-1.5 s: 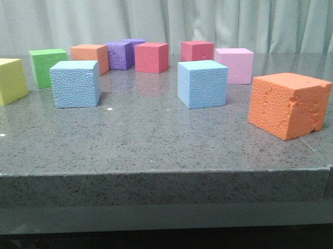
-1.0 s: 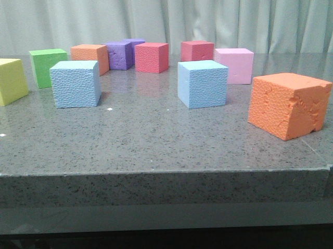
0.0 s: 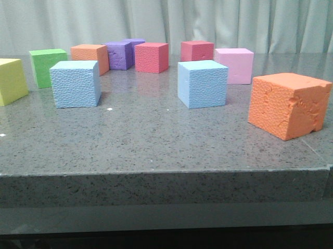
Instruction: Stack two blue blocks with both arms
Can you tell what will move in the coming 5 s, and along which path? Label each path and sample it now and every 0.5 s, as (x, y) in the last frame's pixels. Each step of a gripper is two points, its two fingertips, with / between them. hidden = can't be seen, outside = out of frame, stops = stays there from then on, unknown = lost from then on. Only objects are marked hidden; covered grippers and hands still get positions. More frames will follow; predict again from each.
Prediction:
light blue foam block: (202, 84) (202, 84) (202, 84) (202, 84) (202, 84) (202, 84) (202, 84) (202, 83) (197, 84) (172, 92) (147, 100)
robot's right gripper: outside outside outside outside outside outside outside/(242, 6) (173, 43)/(209, 52) (178, 54)/(204, 60) (100, 51)/(135, 59) (92, 67)/(137, 74)

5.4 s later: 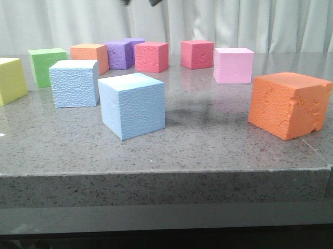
light blue foam block: (76, 84) (76, 84) (76, 84) (76, 84) (76, 84) (76, 84) (75, 84) (73, 66) (84, 38) (104, 22) (124, 34)
robot's left gripper: outside outside outside outside outside (66, 33)/(100, 32) (70, 48)/(103, 48) (72, 38)/(97, 38) outside outside outside

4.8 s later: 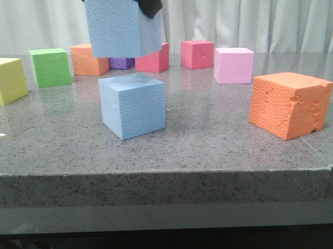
light blue foam block: (124, 26) (124, 48) (123, 53) (122, 55) stops
robot's left gripper: outside (118, 5)/outside (117, 5)/outside (115, 2)/outside outside outside outside outside outside outside outside

